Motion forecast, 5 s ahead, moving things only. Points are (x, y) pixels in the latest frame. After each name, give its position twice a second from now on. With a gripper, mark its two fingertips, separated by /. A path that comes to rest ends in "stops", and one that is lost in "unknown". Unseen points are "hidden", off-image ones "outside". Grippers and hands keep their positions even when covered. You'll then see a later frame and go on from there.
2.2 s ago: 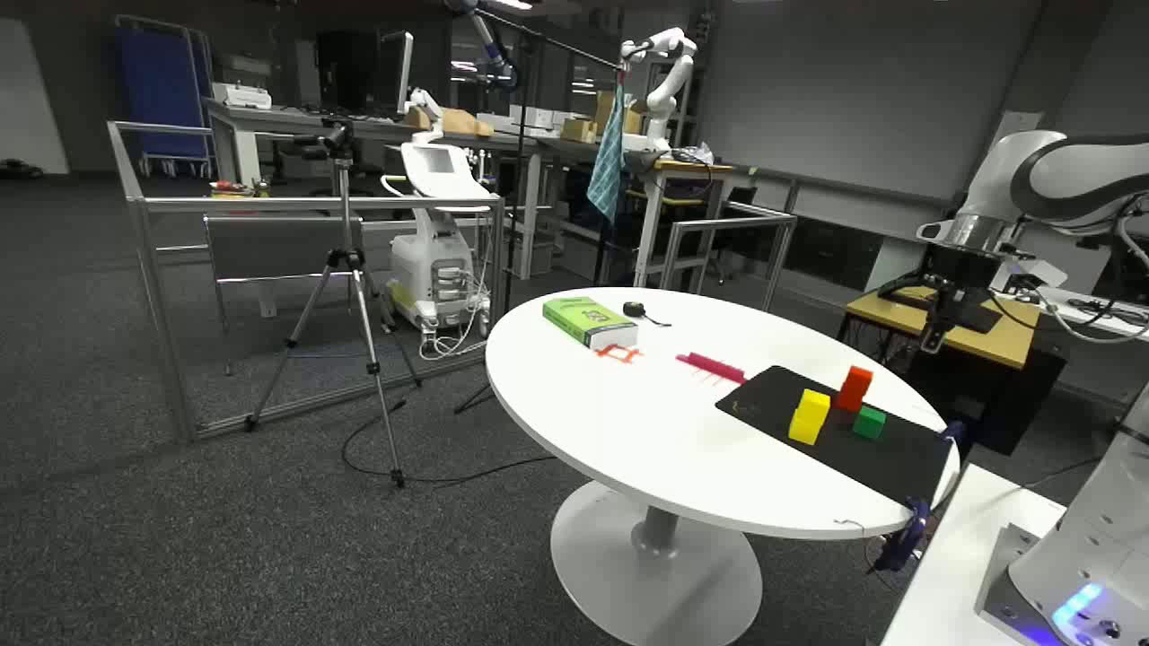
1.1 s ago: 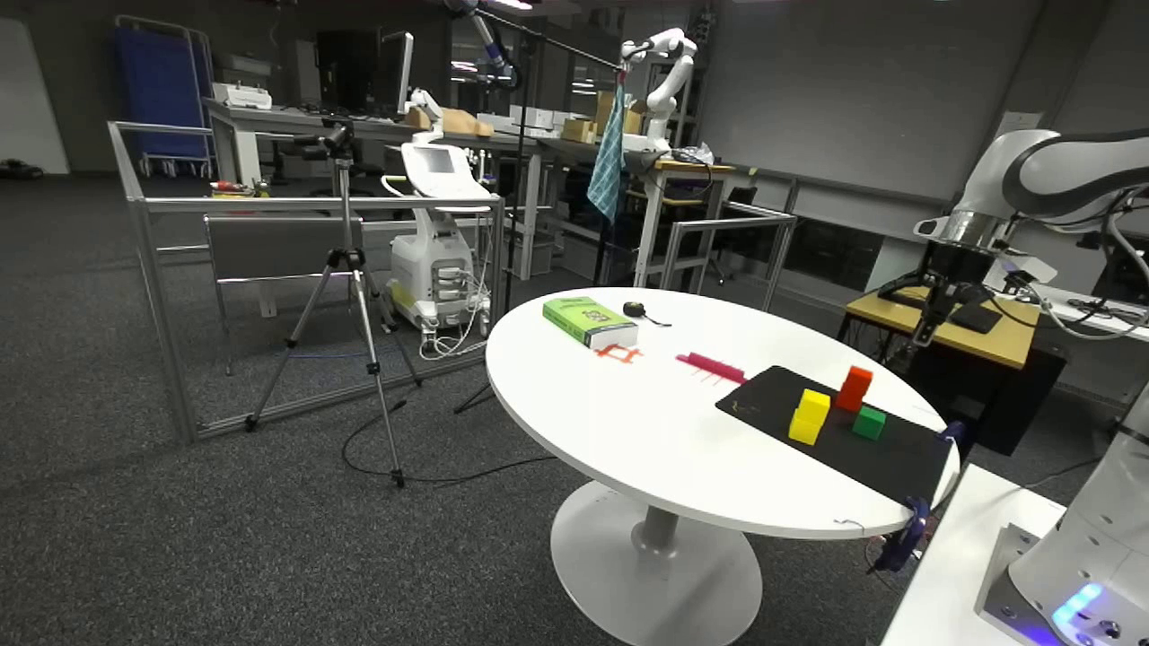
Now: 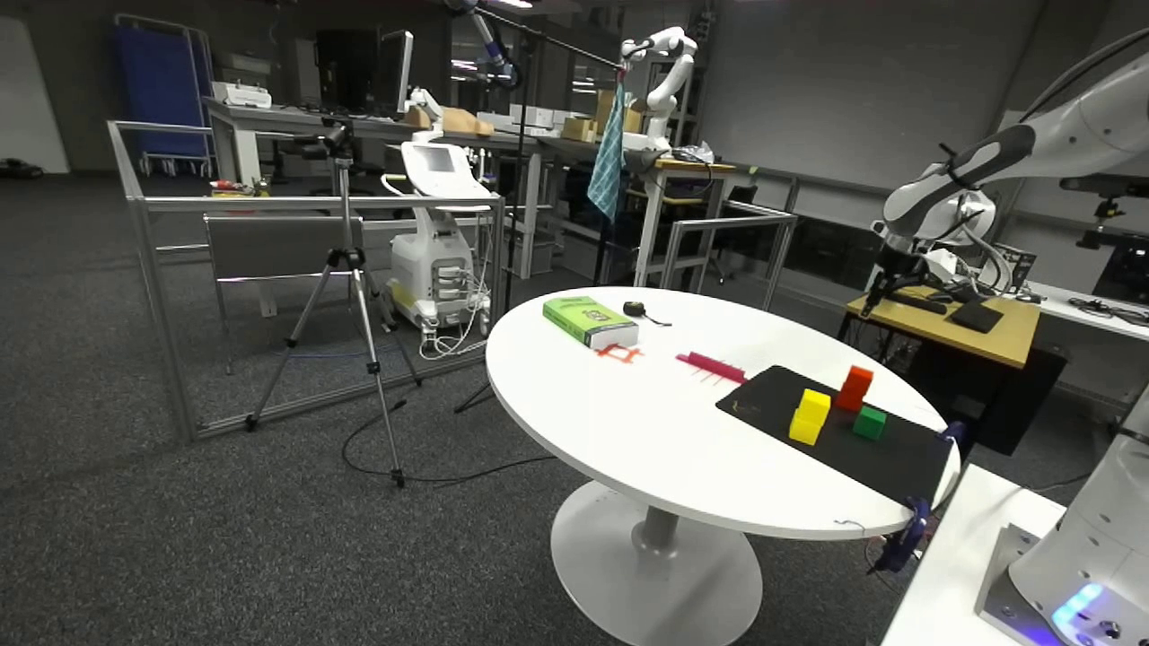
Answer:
red cube: (858, 380) (858, 380) (858, 380) (858, 380) (858, 380) (858, 380) (858, 380) (858, 380) (858, 379) (853, 374) (823, 360)
gripper: (871, 304)/(865, 317) (861, 313)/(853, 327) (861, 331)/(854, 344) (869, 340)/(863, 355) (868, 351)/(862, 366) (869, 357)/(864, 372) (858, 359)/(854, 375) (861, 363)/(857, 378) (864, 367)/(862, 380) (859, 368)/(857, 378) (832, 351)/(829, 360)

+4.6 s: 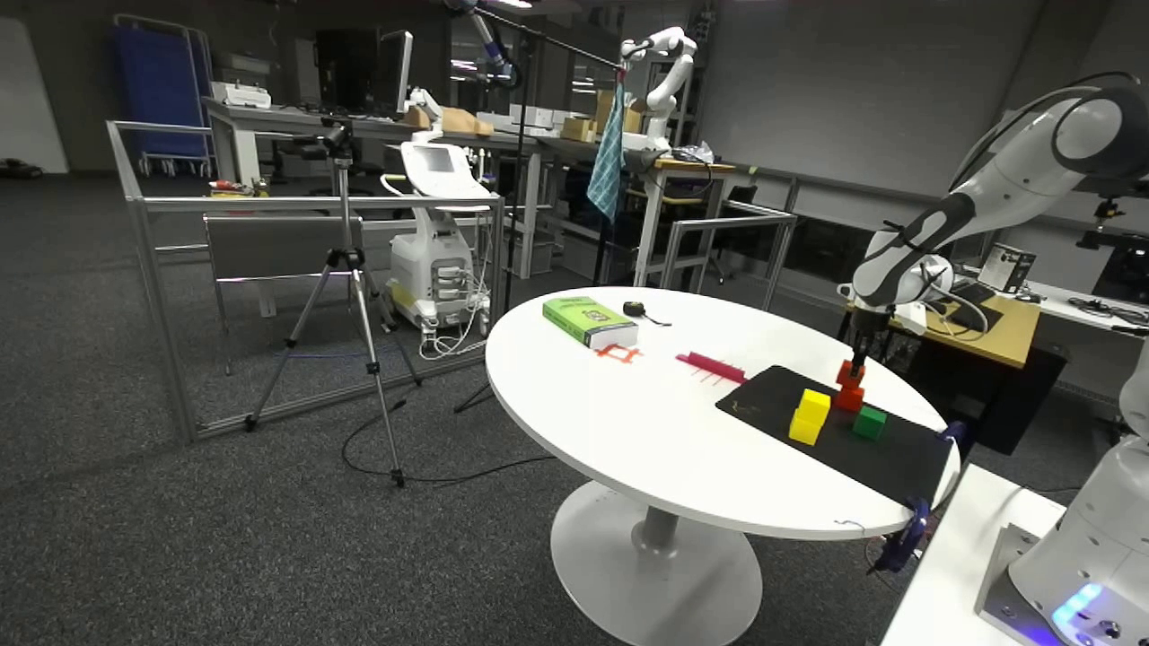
red cube: (851, 373) (816, 356) (808, 366) (803, 373) (802, 379) (800, 385) stops
gripper: (855, 366)/(854, 376) (824, 348)/(820, 356) (810, 356)/(803, 363) (811, 365)/(803, 372) (811, 373)/(803, 381) (809, 377)/(801, 385) (806, 380)/(799, 389) (806, 381)/(797, 393) (813, 373)/(801, 387) (846, 360)/(838, 377) (867, 359)/(868, 376)

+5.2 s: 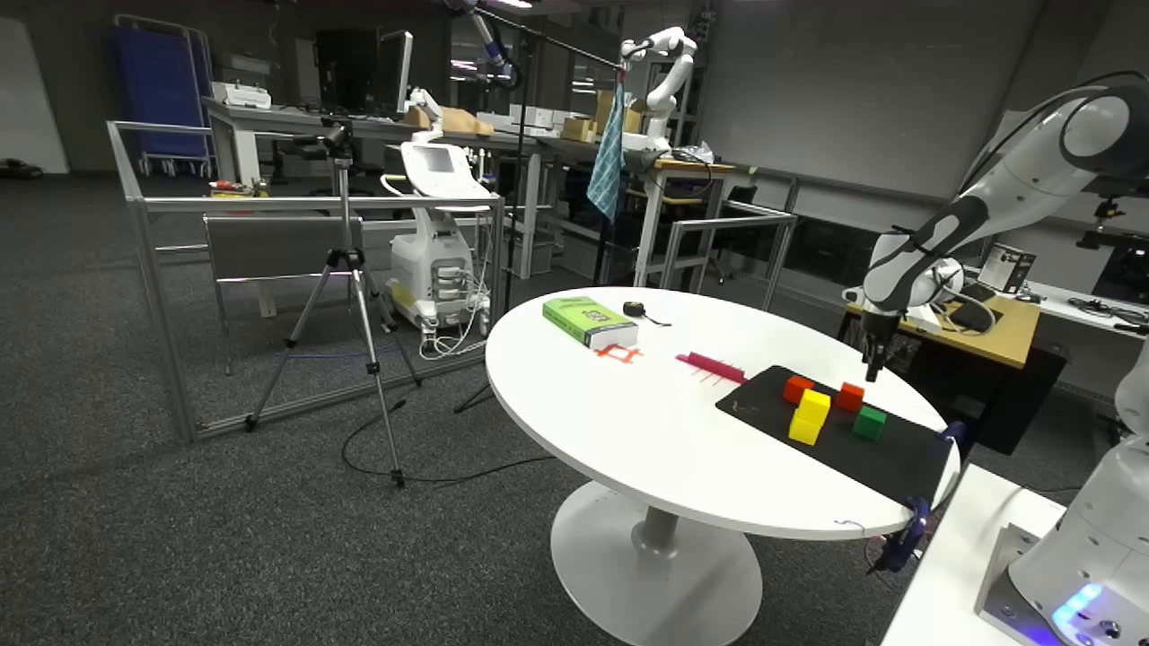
red cube: (849, 398) (849, 398) (849, 398) (849, 398) (849, 398) (849, 397) (841, 384) (817, 362) (799, 362) (812, 365) (813, 372)
gripper: (866, 362)/(870, 380) (856, 369)/(858, 385) (858, 373)/(857, 388) (852, 377)/(850, 391) (849, 379)/(847, 393) (846, 387)/(844, 395) (839, 377)/(837, 386) (815, 352)/(811, 360) (797, 355)/(790, 362) (811, 357)/(803, 365) (811, 364)/(803, 372)

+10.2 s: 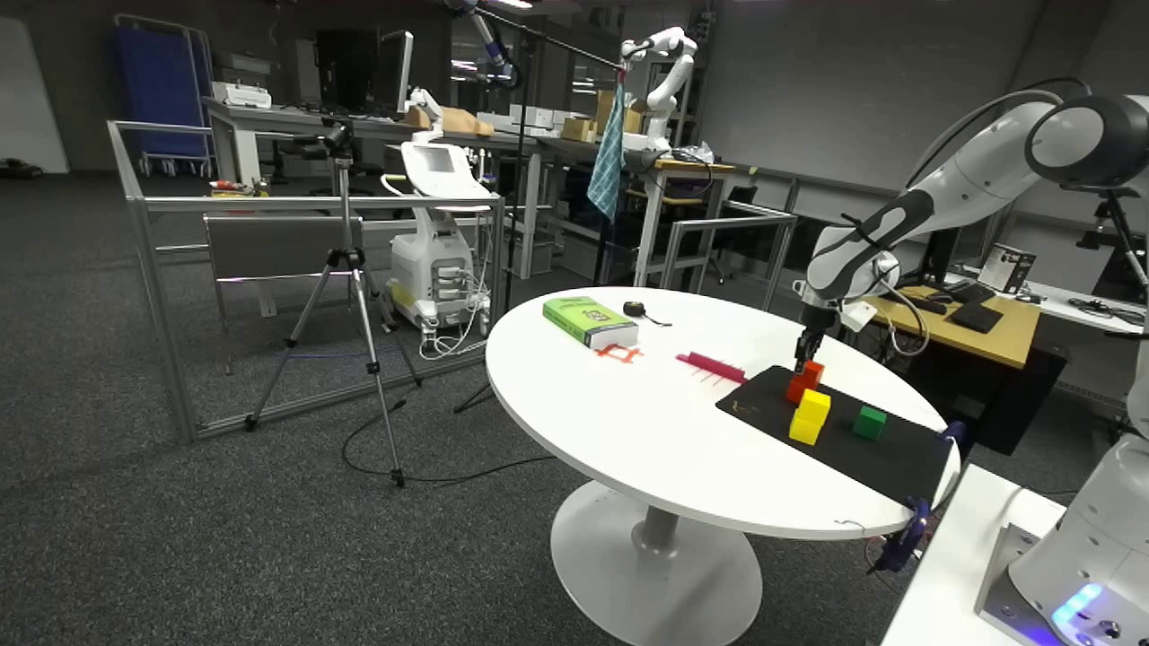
gripper: (806, 365)/(799, 373) (811, 363)/(799, 375) (827, 357)/(817, 368) (859, 351)/(854, 363) (893, 366)/(889, 380) (886, 364)/(878, 378) (875, 385)/(866, 402) (863, 405)/(854, 421) (869, 410)/(861, 427) (870, 415)/(868, 426) (873, 396)/(870, 408)

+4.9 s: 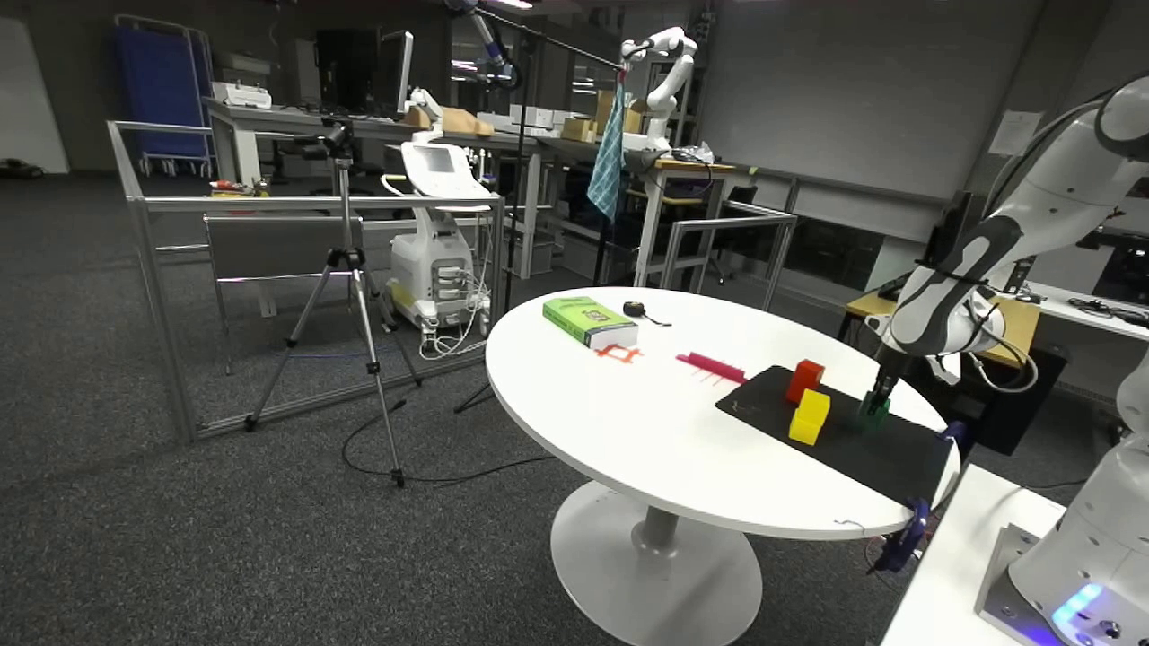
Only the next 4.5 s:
green cube: (874, 411) (883, 364) (873, 339) (852, 339) (840, 344) (838, 346) (836, 350) (835, 353) (828, 351) (820, 348)
gripper: (872, 401)/(869, 413) (882, 358)/(878, 368) (873, 331)/(868, 339) (852, 335)/(845, 343) (841, 340)/(833, 347) (841, 341)/(833, 348) (838, 346)/(829, 352) (838, 352)/(829, 357) (829, 351)/(821, 357) (823, 346)/(814, 352)

